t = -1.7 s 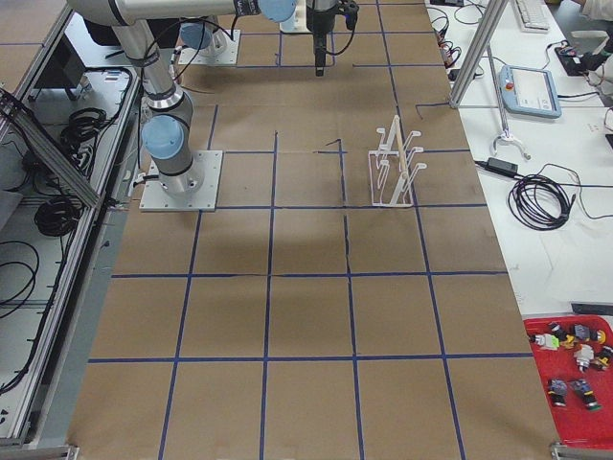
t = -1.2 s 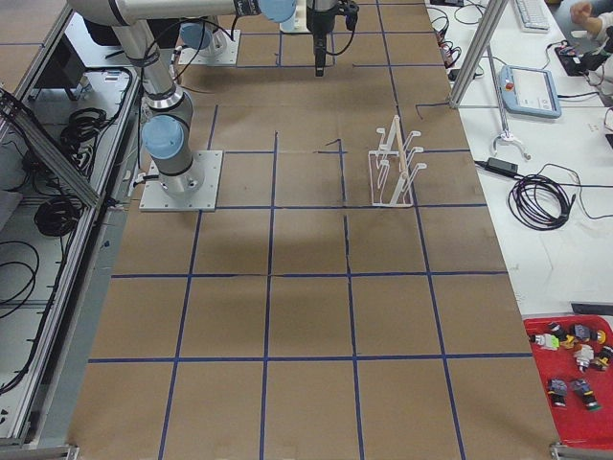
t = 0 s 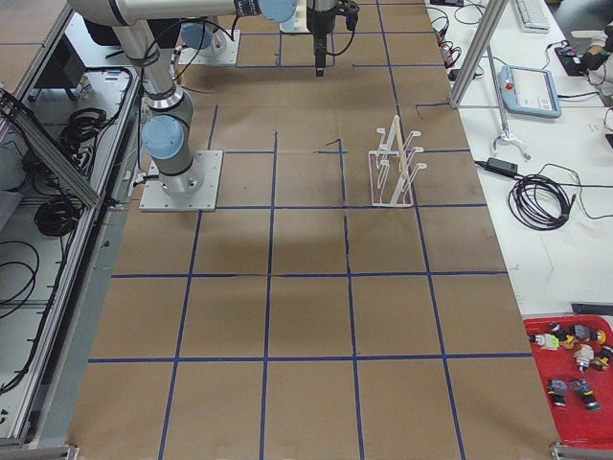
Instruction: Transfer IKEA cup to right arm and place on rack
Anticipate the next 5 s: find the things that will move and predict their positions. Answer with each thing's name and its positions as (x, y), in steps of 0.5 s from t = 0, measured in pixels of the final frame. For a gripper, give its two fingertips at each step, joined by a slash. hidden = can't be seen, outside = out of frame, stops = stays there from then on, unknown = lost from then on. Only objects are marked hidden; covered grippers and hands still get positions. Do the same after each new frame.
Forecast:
robot's left gripper: outside outside outside outside outside/(321, 3) (320, 10)/(320, 19) (318, 15)/(318, 25) (319, 18)/(318, 24) (319, 17)/(319, 17) (327, 2)/(327, 2) outside
robot's right gripper: (319, 57)/(320, 76) (319, 57)/(319, 75) (319, 56)/(320, 75) (319, 56)/(319, 75) (319, 56)/(320, 75) (320, 56)/(320, 75) (320, 56)/(320, 75) (319, 56)/(319, 75) (320, 56)/(320, 74) (322, 56)/(321, 75) (353, 39)/(353, 62)

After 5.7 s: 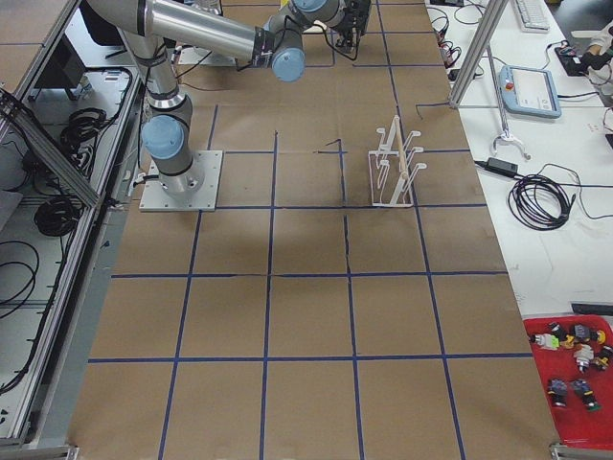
robot's left gripper: outside outside outside (371, 2)/(370, 2) (366, 8)/(365, 8) (360, 15)/(360, 15) stops
robot's right gripper: (363, 17)/(357, 46) (358, 32)/(345, 57) (363, 35)/(349, 58) (363, 34)/(350, 58) (365, 33)/(353, 56) (368, 25)/(354, 47) (372, 22)/(357, 43) (377, 20)/(362, 41) (378, 18)/(363, 38) stops

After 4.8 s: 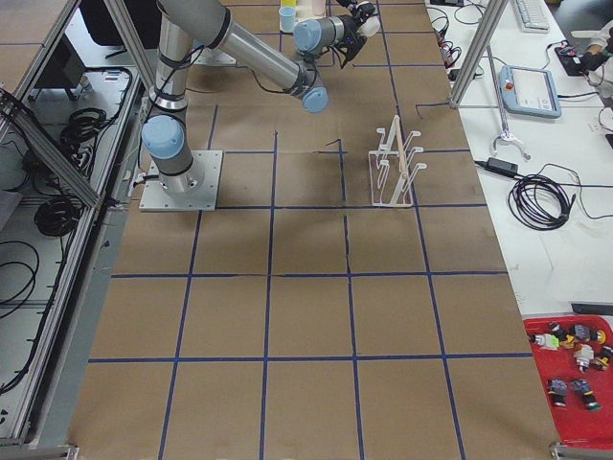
white cup: (367, 21) (366, 21) (366, 21) (366, 22) (367, 22) (391, 39) (410, 55) (429, 70) (434, 92) (434, 117) (432, 122)
robot's left gripper: (360, 16)/(359, 16) (360, 16)/(359, 16) (361, 15)/(360, 15) (364, 10)/(352, 8) outside outside outside outside outside outside outside
robot's right gripper: (376, 15)/(361, 35) (375, 18)/(363, 33) (375, 18)/(363, 33) (374, 18)/(363, 33) (383, 19)/(372, 35) (397, 30)/(394, 50) (417, 45)/(421, 66) (433, 60)/(442, 76) (442, 91)/(450, 105) (439, 114)/(444, 128) (435, 107)/(440, 121)

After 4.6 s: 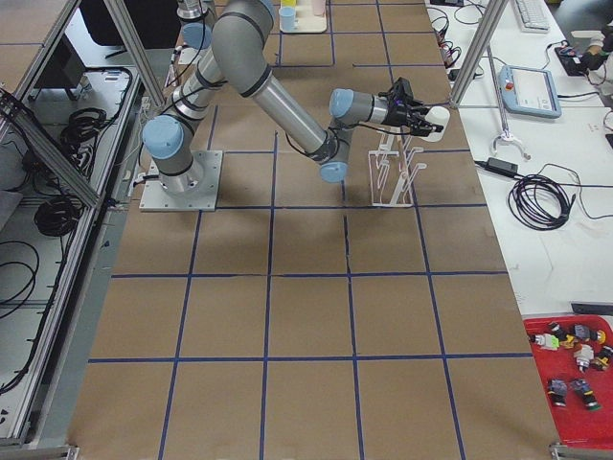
white cup: (434, 124) (431, 121) (429, 120) (427, 124) (422, 132) (417, 140) stops
robot's left gripper: outside outside outside outside outside/(293, 9) (292, 11)/(293, 20) (289, 16)/(289, 25) (288, 16)/(289, 24) (289, 20)/(289, 21) (292, 14)/(292, 14) outside
robot's right gripper: (438, 114)/(443, 129) (434, 107)/(440, 120) (432, 111)/(437, 125) (430, 114)/(435, 128) (428, 116)/(433, 130) (425, 117)/(430, 132) (423, 114)/(429, 133) (427, 100)/(434, 119) (424, 68)/(432, 88) (416, 47)/(425, 69) (402, 24)/(410, 49)

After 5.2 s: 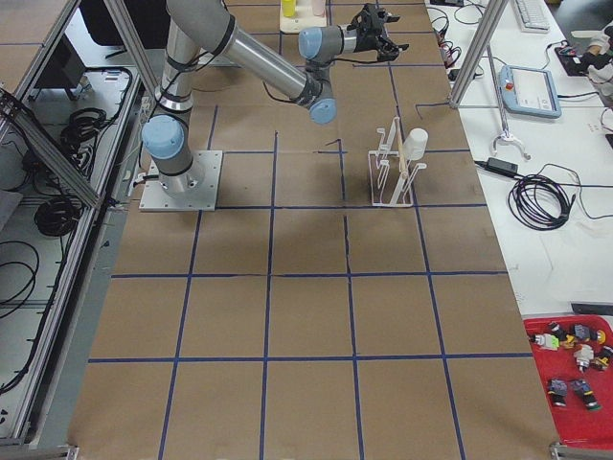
light blue cup: hidden hidden hidden hidden hidden hidden (380, 0) (373, 13) (369, 19) (366, 23) (365, 24)
robot's left gripper: outside outside outside outside outside outside outside (363, 16)/(363, 16) (358, 22)/(357, 22) stops
robot's right gripper: (400, 20)/(407, 47) (394, 25)/(399, 53) (391, 27)/(391, 56) (388, 30)/(382, 58) (384, 26)/(376, 52) (381, 29)/(373, 55) (381, 30)/(373, 56) (382, 30)/(373, 56) (383, 30)/(372, 53) (380, 25)/(369, 49) (380, 23)/(369, 46)

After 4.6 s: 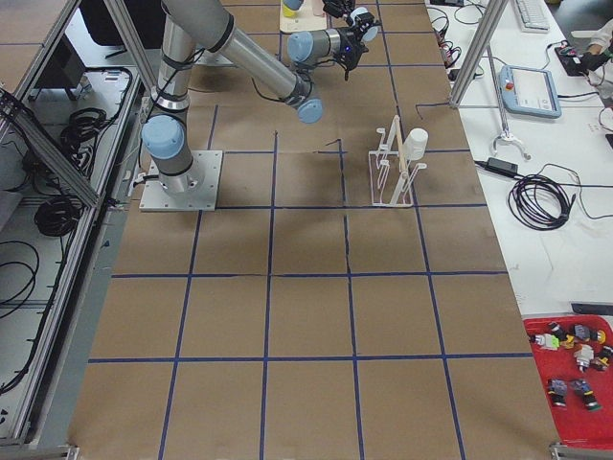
light blue cup: (365, 24) (365, 24) (365, 25) (365, 24) (364, 24) (364, 23) (364, 23) (370, 24) (386, 42) (403, 60) (417, 84)
robot's left gripper: (355, 24)/(354, 24) (355, 23)/(354, 23) (355, 23)/(355, 23) (356, 22)/(355, 23) (356, 22)/(355, 22) (361, 20)/(353, 21) (366, 13)/(348, 15) outside outside outside outside/(361, 3)
robot's right gripper: (380, 25)/(369, 49) (380, 21)/(369, 44) (379, 17)/(368, 40) (380, 17)/(370, 38) (380, 19)/(371, 36) (380, 19)/(372, 34) (380, 20)/(373, 34) (385, 19)/(379, 36) (402, 35)/(399, 54) (416, 46)/(419, 64) (430, 76)/(436, 91)

